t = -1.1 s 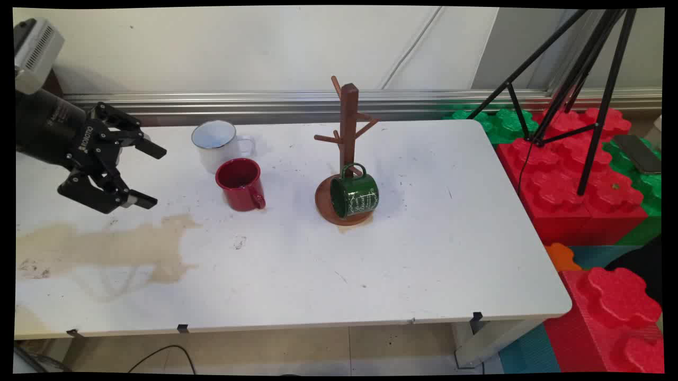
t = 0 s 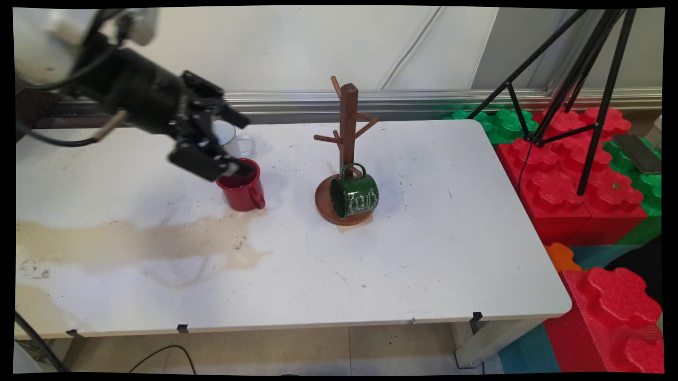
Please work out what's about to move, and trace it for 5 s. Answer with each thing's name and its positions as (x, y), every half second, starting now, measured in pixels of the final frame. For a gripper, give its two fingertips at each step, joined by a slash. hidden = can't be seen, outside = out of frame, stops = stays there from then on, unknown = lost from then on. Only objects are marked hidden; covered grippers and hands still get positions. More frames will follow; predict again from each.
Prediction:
black robot gripper: (248, 123)/(251, 171) (286, 129)/(298, 173) (300, 163)/(316, 204) (313, 181)/(331, 219) (326, 188)/(344, 223) (338, 192)/(358, 225) (349, 198)/(365, 222) (360, 205)/(369, 216) (360, 205)/(367, 211) stops

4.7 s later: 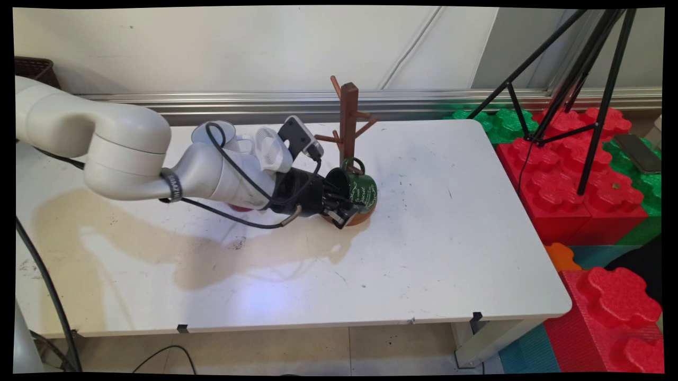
green mug: (352, 189) (353, 191) (353, 193) (327, 201) (298, 199) (276, 197) (266, 202) (268, 217) (270, 230) (273, 238) (274, 240)
black robot gripper: (358, 203)/(364, 208) (359, 207)/(365, 212) (358, 211)/(364, 217) (331, 220)/(336, 226) (300, 220)/(304, 226) (276, 217)/(278, 224) (264, 220)/(264, 226) (263, 232)/(263, 238) (264, 243)/(264, 250) (268, 251)/(268, 257) (270, 246)/(270, 262)

